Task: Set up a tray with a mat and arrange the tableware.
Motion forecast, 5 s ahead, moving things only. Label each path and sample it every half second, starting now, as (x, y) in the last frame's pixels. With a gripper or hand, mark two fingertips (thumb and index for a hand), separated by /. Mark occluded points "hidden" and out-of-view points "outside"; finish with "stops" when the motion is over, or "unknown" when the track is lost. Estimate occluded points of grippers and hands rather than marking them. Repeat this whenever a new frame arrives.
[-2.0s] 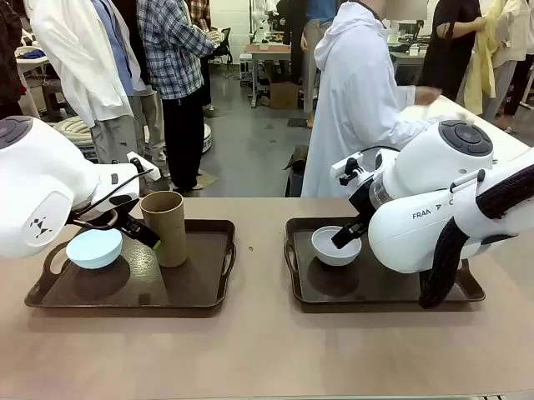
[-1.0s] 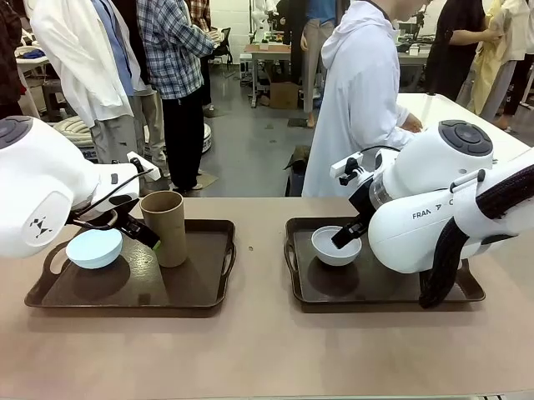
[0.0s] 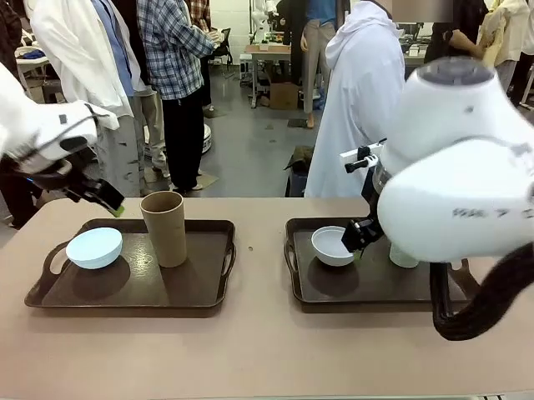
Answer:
beige cloth mat: hidden hidden (446, 134) (444, 118) (427, 123) (399, 133) (371, 139) (358, 151) (364, 167) (369, 173) (369, 172)
hand on the left: outside outside (463, 135)/(468, 141) (458, 118)/(465, 124) (430, 122)/(440, 130) (389, 130)/(399, 138) (354, 134)/(362, 142) (334, 144)/(339, 154) (335, 159)/(337, 168) stops
hand on the right: outside outside (433, 121)/(441, 126) (431, 109)/(439, 112) (419, 112)/(427, 117) (395, 120)/(403, 126) (373, 126)/(380, 131) (373, 140)/(380, 144) (388, 156)/(395, 163) (394, 163)/(401, 170) (394, 162)/(402, 169)
robot's left gripper: (120, 212)/(84, 198) (85, 228)/(55, 215) (84, 174)/(75, 195) (52, 178)/(46, 211) (33, 187)/(23, 217) stops
robot's right gripper: (397, 234)/(358, 251) (426, 243)/(380, 250) (498, 214)/(466, 190) outside/(521, 202) outside/(528, 206) stops

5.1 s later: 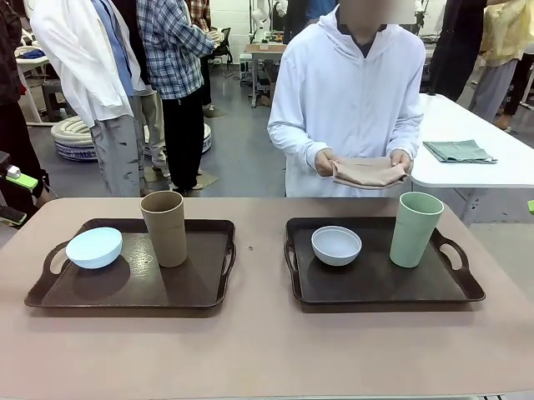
beige cloth mat: (369, 172) (355, 173) (339, 168) (339, 159) (357, 155) (352, 157) (351, 157) (348, 160) (350, 166) (349, 157) (334, 143)
hand on the left: (337, 160)/(338, 170) (325, 159)/(325, 168) (323, 146)/(322, 154) (345, 130)/(348, 135) (359, 126)/(358, 132) (358, 121)/(358, 130) (351, 117)/(354, 127) (341, 124)/(342, 131) (317, 130)/(316, 137) (298, 112)/(298, 119) (321, 76)/(321, 85)
hand on the right: (394, 162)/(401, 169) (379, 164)/(387, 171) (362, 162)/(367, 169) (367, 139)/(365, 150) (372, 124)/(375, 133) (369, 122)/(372, 130) (365, 122)/(369, 129) (368, 124)/(371, 131) (397, 132)/(400, 140) (409, 135)/(411, 144) (383, 145)/(381, 154)
robot's left gripper: (34, 188)/(23, 218) (34, 188)/(23, 218) (43, 178)/(29, 205) (90, 115)/(62, 133) (184, 147)/(144, 150) (197, 148)/(156, 149) (198, 143)/(157, 146) (268, 161)/(225, 165) (288, 186)/(247, 188) (286, 189)/(245, 192) (284, 189)/(244, 192)
robot's right gripper: outside/(530, 209) outside/(530, 209) outside/(528, 207) outside (514, 200)/(529, 199) (512, 204)/(529, 203) (508, 206)/(526, 207) (484, 222)/(505, 239) (455, 222)/(470, 241) (450, 223)/(461, 242) (449, 224)/(461, 243)

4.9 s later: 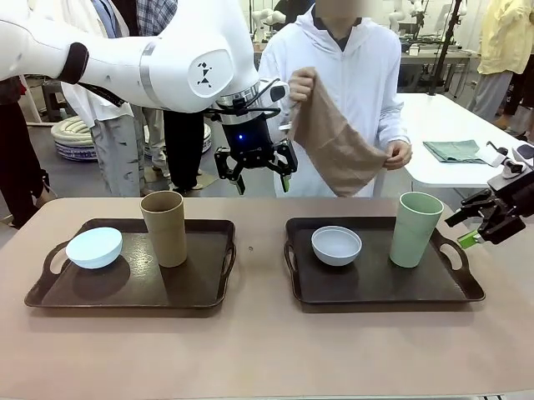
beige cloth mat: (335, 140) (329, 157) (339, 157) (352, 151) (348, 155) (334, 155) (325, 152) (335, 156) (336, 166) (348, 170) (352, 172)
hand on the left: (314, 72)/(314, 81) (350, 92)/(350, 99) (347, 99)/(346, 106) (329, 110)/(329, 116) (309, 104)/(309, 111) (313, 98)/(315, 105) (325, 100)/(327, 107) (341, 106)/(338, 112) (338, 110)/(336, 117) (321, 116)/(322, 124) (298, 116)/(300, 124)
hand on the right: (389, 153)/(385, 162) (359, 113)/(361, 123) (354, 101)/(357, 109) (366, 89)/(367, 96) (377, 95)/(378, 102) (374, 110)/(373, 118) (348, 112)/(346, 119) (345, 112)/(341, 119) (355, 112)/(350, 119) (375, 112)/(371, 119) (393, 111)/(388, 118)
robot's left gripper: (285, 189)/(244, 192) (284, 187)/(244, 191) (303, 196)/(262, 200) (310, 205)/(271, 202) (309, 212)/(271, 207) (323, 216)/(285, 213) (330, 222)/(292, 221) (334, 233)/(296, 233) (332, 241)/(299, 242) (325, 243)/(305, 243) (317, 244)/(313, 244)
robot's right gripper: (449, 224)/(461, 243) (447, 210)/(456, 231) (431, 213)/(445, 238) (423, 218)/(439, 243) (412, 220)/(427, 244) (402, 219)/(416, 242) (397, 218)/(413, 241) (397, 219)/(413, 241) (399, 220)/(414, 242) (399, 230)/(403, 237) (399, 226)/(408, 239)

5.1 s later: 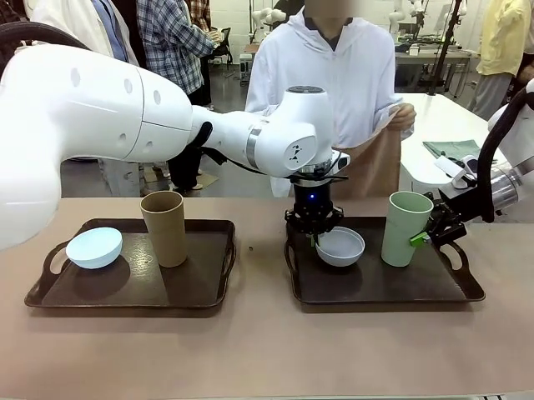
pale grey bowl: (340, 246) (337, 242) (342, 193) (343, 153) stops
green cup: (406, 229) (411, 223) (430, 177) (448, 129) (451, 136) stops
beige cloth mat: (353, 173) (344, 165) (344, 151) (342, 129) (352, 154) (371, 202) (385, 252) (386, 271) stops
hand on the left: (294, 116)/(295, 124) (271, 100)/(276, 105) (272, 87)/(278, 93) (271, 66)/(277, 72) (278, 103)/(281, 112) (290, 176)/(294, 186) (305, 239)/(303, 256) (305, 244)/(298, 261) (294, 216)/(287, 223) (290, 194)/(284, 197) (278, 194)/(272, 200)
hand on the right: (396, 111)/(391, 118) (416, 107)/(409, 115) (415, 92)/(410, 101) (421, 63)/(416, 72) (435, 97)/(430, 105) (471, 181)/(465, 191) (483, 249)/(489, 270) (461, 250)/(474, 270) (434, 218)/(446, 226) (406, 193)/(411, 199) (380, 187)/(381, 196)
robot's left gripper: (316, 244)/(314, 244) (313, 242)/(312, 242) (318, 177)/(316, 177) (313, 152)/(311, 152) stops
robot's right gripper: (400, 232)/(401, 234) (402, 218)/(414, 236) (421, 163)/(434, 182) (436, 127)/(452, 147) (439, 133)/(455, 151) stops

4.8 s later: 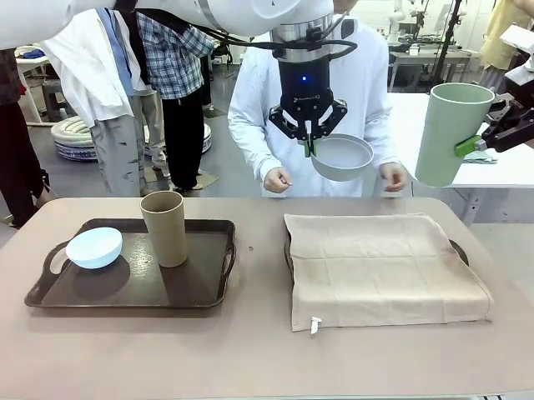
pale grey bowl: (342, 157) (343, 158) (340, 198) (335, 219) (332, 231) (329, 236) (326, 240) stops
green cup: (451, 134) (451, 135) (432, 173) (420, 204) (418, 219) (417, 226) (416, 228) (419, 229) stops
teal cloth mat: (459, 152) (459, 152) (459, 152) (459, 152) (459, 152) (459, 152) (459, 152) (459, 152) (459, 152) (460, 151) (444, 148)
hand on the left: (291, 183)/(285, 187) (257, 209)/(251, 219) (284, 206)/(279, 217) (280, 209)/(275, 219) (271, 209)/(266, 219) (295, 208)/(293, 219) (366, 189)/(366, 196) (422, 161)/(423, 169) (457, 154)/(457, 162) (472, 154)/(471, 162) (457, 149)/(458, 158)
hand on the right: (390, 181)/(388, 189) (365, 196)/(370, 206) (377, 195)/(381, 206) (376, 196)/(380, 207) (363, 189)/(367, 198) (365, 168)/(369, 173) (389, 138)/(397, 138) (404, 131)/(414, 128) (419, 133)/(429, 133) (435, 134)/(444, 138) (425, 131)/(433, 135)
robot's left gripper: (312, 154)/(310, 154) (313, 155)/(311, 155) (313, 194)/(311, 194) (308, 217)/(306, 217) (308, 229)/(307, 229) (306, 233)/(304, 233) (308, 235)/(297, 235) (313, 239)/(294, 239) (321, 220)/(286, 220) (312, 202)/(277, 201) (293, 171)/(256, 169)
robot's right gripper: (439, 132)/(455, 151) (439, 133)/(455, 152) (420, 167)/(438, 188) (410, 202)/(426, 220) (408, 215)/(423, 232) (410, 221)/(424, 238) (409, 223)/(423, 240) (412, 220)/(427, 239) (437, 213)/(454, 232) (467, 184)/(475, 197) (470, 168)/(459, 176)

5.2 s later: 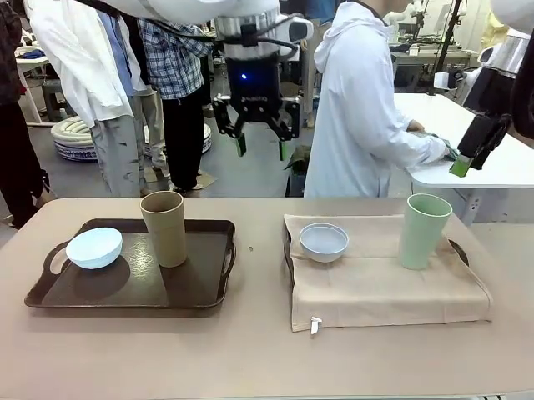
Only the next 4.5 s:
teal cloth mat: (436, 146) (412, 142) (388, 139) (356, 135) (290, 132) (241, 131) (201, 146) (179, 158) (167, 164) (155, 170)
hand on the left: (449, 148)/(451, 156) (415, 138)/(417, 147) (381, 129)/(383, 138) (341, 120)/(342, 129) (277, 114)/(277, 122) (227, 110)/(222, 122) (191, 127)/(183, 134) (166, 139)/(157, 144) (147, 145)/(138, 151) (128, 152)/(118, 158)
hand on the right: (418, 130)/(426, 133) (402, 126)/(411, 130) (386, 122)/(395, 126) (362, 120)/(369, 126) (306, 125)/(306, 137) (258, 135)/(257, 146) (223, 146)/(222, 157) (205, 152)/(205, 163) (197, 155)/(199, 166) (189, 158)/(193, 168)
robot's left gripper: (283, 158)/(245, 154) (258, 144)/(218, 137) (261, 147)/(222, 141) (261, 147)/(222, 140) (261, 150)/(222, 143) (192, 169)/(156, 161) (78, 159)/(39, 158) (66, 161)/(26, 161) (41, 164)/(6, 171) (33, 156)/(18, 181)
robot's right gripper: (474, 167)/(457, 174) (490, 156)/(464, 164) (488, 157)/(463, 165) (488, 157)/(463, 165) (489, 158)/(461, 166) (501, 173)/(467, 182) (514, 185)/(479, 192) (513, 187)/(477, 194) (519, 214)/(486, 208) (520, 230)/(508, 202)

